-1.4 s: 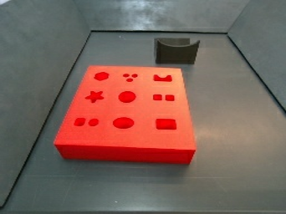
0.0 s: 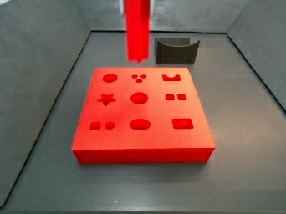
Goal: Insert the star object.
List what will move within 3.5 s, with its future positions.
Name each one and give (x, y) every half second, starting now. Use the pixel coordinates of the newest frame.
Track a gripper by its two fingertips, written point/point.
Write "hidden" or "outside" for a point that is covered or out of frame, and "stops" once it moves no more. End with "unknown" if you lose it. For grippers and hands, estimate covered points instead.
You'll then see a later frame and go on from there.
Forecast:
red star peg: (138, 26) (114, 62) (99, 75) (104, 76) (102, 80) (105, 79) (106, 81) (108, 84)
gripper: (150, 15)/(125, 14) (125, 53)/(103, 51) (109, 68)/(88, 65) (113, 69)/(93, 66) (113, 72)/(92, 70) (116, 72)/(96, 69) (119, 85)/(101, 80) (119, 86)/(102, 80)

